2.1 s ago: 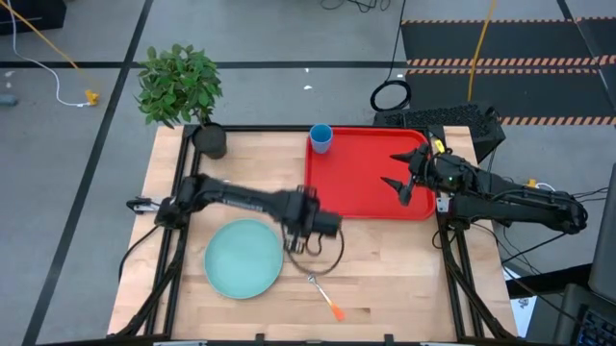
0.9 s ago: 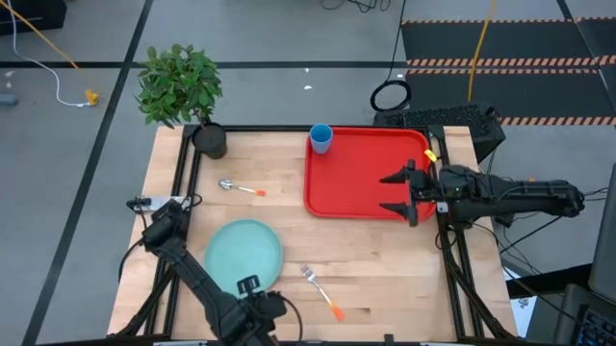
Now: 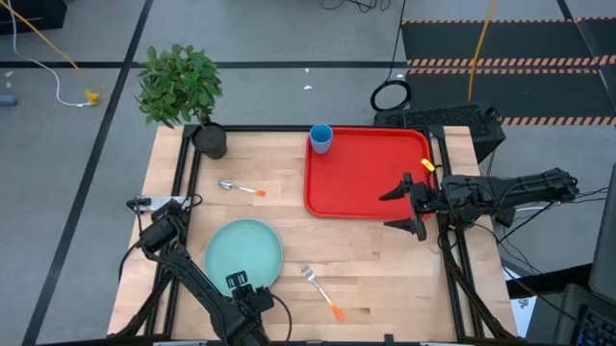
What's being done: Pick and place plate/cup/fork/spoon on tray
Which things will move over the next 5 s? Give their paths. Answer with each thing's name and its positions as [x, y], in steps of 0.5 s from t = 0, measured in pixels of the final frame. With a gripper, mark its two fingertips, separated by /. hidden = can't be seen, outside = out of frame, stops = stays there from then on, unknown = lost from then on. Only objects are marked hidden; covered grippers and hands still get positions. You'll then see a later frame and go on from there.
teal plate: [244, 259] [244, 258] [252, 254] [263, 244] [274, 230] [285, 220] [292, 213] [293, 210] [296, 209] [302, 206] [307, 203]
robot's left gripper: [251, 292]/[254, 302] [253, 292]/[253, 293] [259, 292]/[259, 292] [265, 283]/[265, 283] [268, 266]/[268, 267] [272, 252]/[272, 252] [275, 245]/[274, 246] [276, 244]/[275, 245] [277, 242]/[276, 243] [280, 240]/[279, 242] [283, 229]/[281, 243]
robot's right gripper: [383, 224]/[379, 200] [379, 231]/[374, 207] [370, 250]/[362, 225] [358, 265]/[349, 239] [338, 261]/[331, 237] [322, 256]/[316, 233] [323, 248]/[318, 230] [322, 239]/[320, 234] [322, 241]/[321, 235] [323, 238]/[322, 237] [329, 235]/[329, 234]

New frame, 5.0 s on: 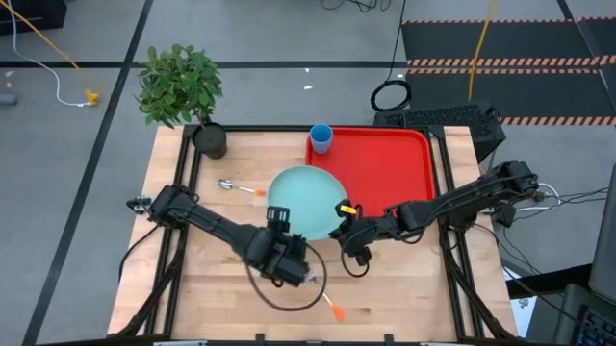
teal plate: [307, 203] [332, 191] [349, 181] [360, 175] [364, 172] [361, 172] stops
robot's left gripper: [283, 229]/[281, 243] [281, 219]/[283, 231] [274, 196]/[276, 203] [280, 193]/[282, 201] [281, 188]/[283, 196] [283, 184]/[285, 192] [286, 186]/[288, 193] [286, 186]/[288, 193] [286, 186]/[288, 193] [291, 190]/[292, 198] [297, 203]/[298, 211]
robot's right gripper: [329, 235]/[329, 234] [349, 222]/[349, 222] [356, 216]/[356, 216] [361, 208]/[361, 208] [363, 200]/[363, 200] [357, 202]/[357, 202] [354, 203]/[354, 203] [354, 206]/[354, 206] [353, 206]/[353, 202] [353, 211]/[354, 203] [354, 229]/[356, 220]

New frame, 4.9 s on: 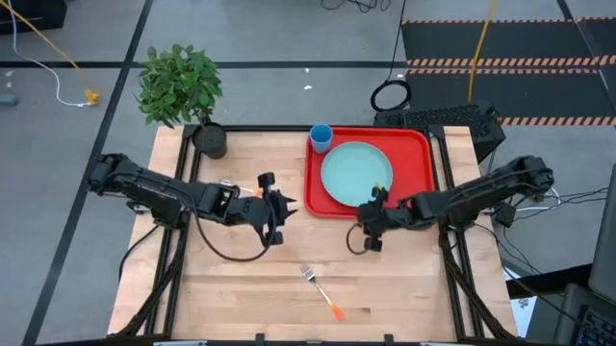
fork with orange handle: [322, 292] [322, 292] [322, 292] [322, 292] [322, 292] [322, 291] [322, 290] [324, 281] [325, 269] [341, 243] [361, 214]
robot's left gripper: [297, 200]/[298, 209] [295, 214]/[296, 222] [287, 234]/[287, 242] [279, 249]/[277, 258] [276, 253]/[274, 262] [274, 257]/[272, 265] [274, 257]/[272, 266] [274, 257]/[272, 265] [278, 247]/[277, 256] [282, 237]/[280, 245] [286, 222]/[284, 230]
robot's right gripper: [355, 224]/[357, 215] [347, 251]/[349, 242] [318, 281]/[321, 271] [314, 291]/[318, 282] [311, 294]/[315, 285] [313, 289]/[316, 280] [315, 290]/[319, 281] [319, 281]/[319, 279] [318, 268]/[318, 268] [323, 240]/[323, 240] [344, 203]/[344, 203]

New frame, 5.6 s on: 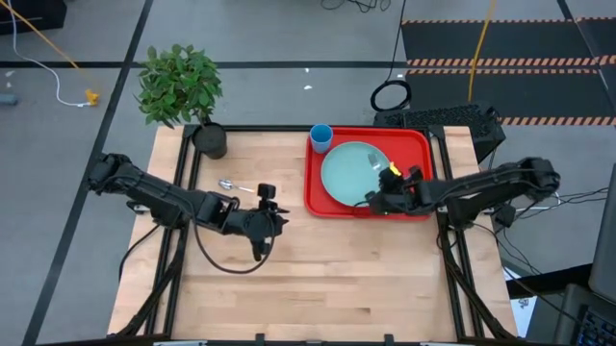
fork with orange handle: [385, 178] [395, 172] [400, 173] [401, 178] [398, 180] stops
robot's left gripper: [290, 211]/[289, 219] [294, 211]/[294, 219] [298, 210]/[298, 218] [300, 208]/[299, 216] [300, 208]/[299, 216] [300, 208]/[299, 216] [300, 208]/[299, 216] [300, 208]/[299, 216] [297, 207]/[297, 215] [277, 193]/[278, 201] [255, 190]/[258, 196]
robot's right gripper: [381, 174]/[382, 174] [397, 163]/[397, 163] [398, 167]/[399, 167] [400, 172]/[400, 172] [395, 172]/[396, 172] [395, 173]/[395, 173] [393, 173]/[398, 172] [392, 172]/[399, 171] [390, 168]/[397, 167] [390, 167]/[396, 165] [383, 163]/[389, 160]

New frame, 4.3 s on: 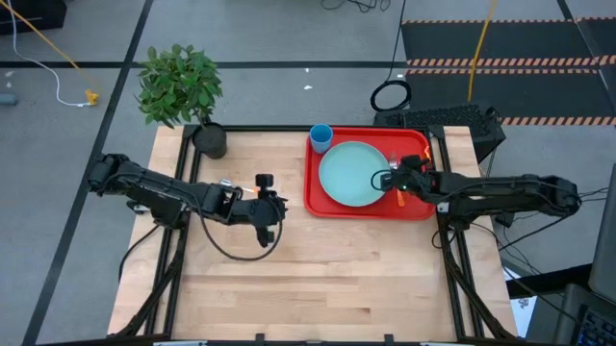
spoon with orange handle: [242, 187] hidden hidden [242, 187] [242, 187] [242, 187] [242, 187] [250, 188] [265, 191] [290, 199] [298, 203]
robot's left gripper: [288, 200]/[289, 208] [265, 190]/[267, 197] [245, 192]/[247, 198] [238, 186]/[238, 193] [236, 180]/[236, 189] [238, 186]/[237, 191] [238, 190]/[238, 191] [235, 189]/[235, 189] [259, 192]/[259, 192] [286, 198]/[286, 198] [290, 205]/[290, 205]
robot's right gripper: [391, 168]/[398, 166] [386, 165]/[392, 163] [376, 166]/[381, 163] [362, 178]/[366, 174] [368, 181]/[370, 176] [369, 183]/[371, 178] [369, 183]/[371, 178] [368, 178]/[371, 173] [352, 185]/[354, 180] [325, 201]/[328, 193] [302, 212]/[303, 203]

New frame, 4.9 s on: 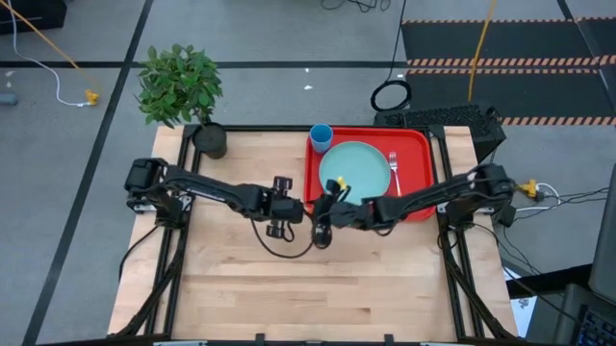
spoon with orange handle: [297, 203] [298, 204] [299, 205] [299, 206] [299, 206] [299, 206] [302, 206] [317, 202] [331, 200] [334, 207] [333, 206]
robot's left gripper: [290, 204]/[290, 204] [290, 205]/[290, 205] [292, 207]/[292, 207] [294, 207]/[294, 207] [295, 207]/[295, 207] [295, 208]/[295, 209] [295, 205]/[294, 210] [284, 198]/[285, 204] [304, 196]/[305, 201] [301, 187]/[301, 191] [302, 188]/[303, 194]
robot's right gripper: [304, 209]/[306, 201] [302, 213]/[304, 205] [304, 217]/[307, 203] [308, 215]/[310, 204] [309, 212]/[310, 206] [309, 209]/[309, 208] [310, 208]/[310, 208] [330, 203]/[330, 203] [347, 199]/[347, 199] [348, 209]/[348, 209] [347, 209]/[347, 209]

